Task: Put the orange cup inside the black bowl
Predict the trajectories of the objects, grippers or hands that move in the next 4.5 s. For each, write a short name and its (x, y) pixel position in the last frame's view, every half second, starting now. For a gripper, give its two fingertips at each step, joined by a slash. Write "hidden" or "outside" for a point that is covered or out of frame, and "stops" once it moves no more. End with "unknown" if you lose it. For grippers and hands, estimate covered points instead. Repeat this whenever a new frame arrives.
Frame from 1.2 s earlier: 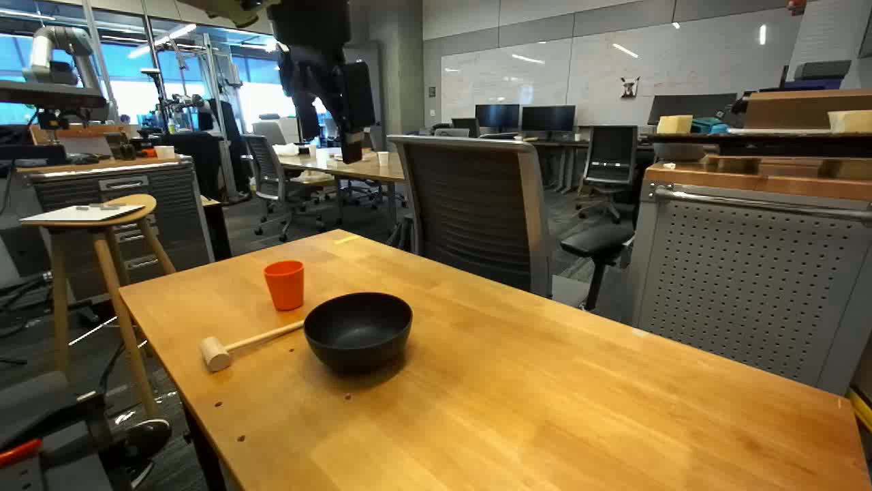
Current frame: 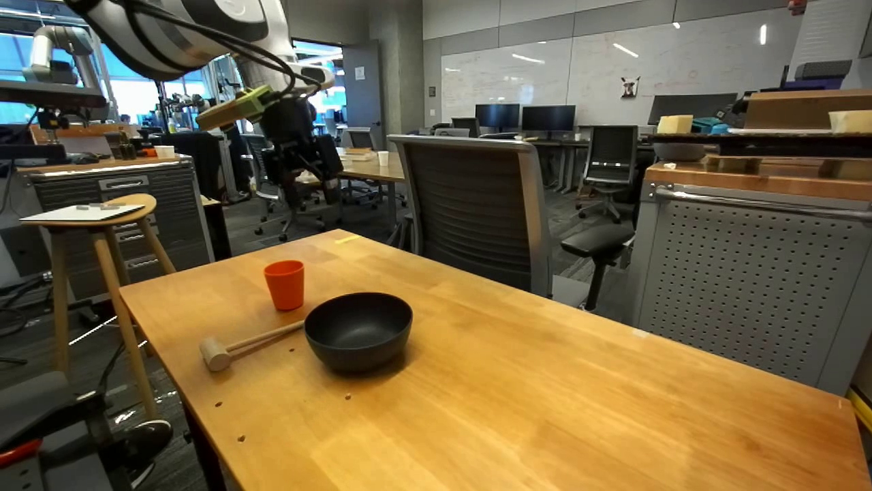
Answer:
orange cup: (285, 285) (285, 285) (285, 285) (285, 285) (292, 280) (326, 267) (364, 251) (378, 263) (358, 309) (360, 321)
gripper: (334, 204)/(299, 209) (328, 233)/(292, 238) (313, 264)/(278, 265) (310, 268)/(284, 267) (311, 272)/(304, 272) (318, 269)/(316, 269) (363, 219)/(361, 220) (390, 245)/(389, 245) (356, 291)/(355, 290) (366, 291)/(357, 285)

